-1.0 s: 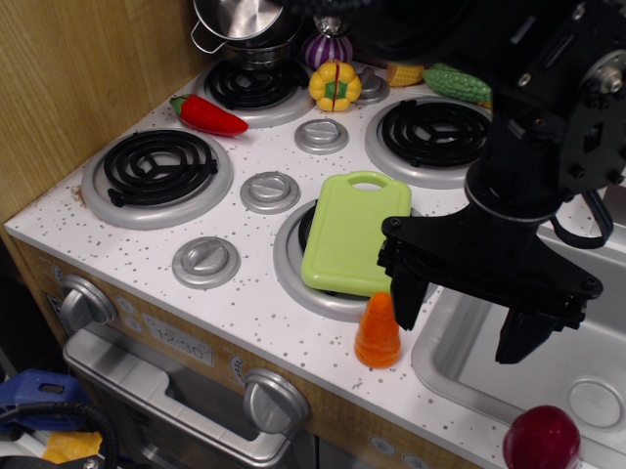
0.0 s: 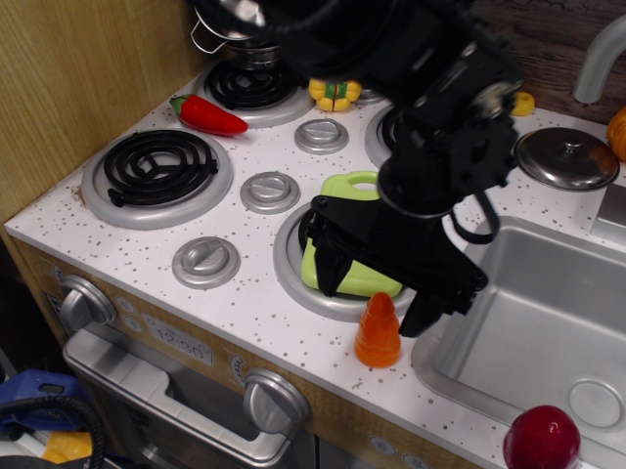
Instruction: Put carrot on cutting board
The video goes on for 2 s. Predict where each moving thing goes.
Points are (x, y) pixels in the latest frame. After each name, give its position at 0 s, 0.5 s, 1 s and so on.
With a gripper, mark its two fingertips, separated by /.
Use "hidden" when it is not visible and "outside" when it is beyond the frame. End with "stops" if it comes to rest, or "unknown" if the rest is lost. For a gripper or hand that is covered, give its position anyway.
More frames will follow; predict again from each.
orange toy carrot: (378, 333) (378, 333) (379, 332) (371, 267) (356, 210)
black robot gripper: (327, 294)/(407, 335) (334, 305)/(400, 339) (357, 322)/(408, 346) (350, 258)/(399, 281) (335, 202)/(382, 225)

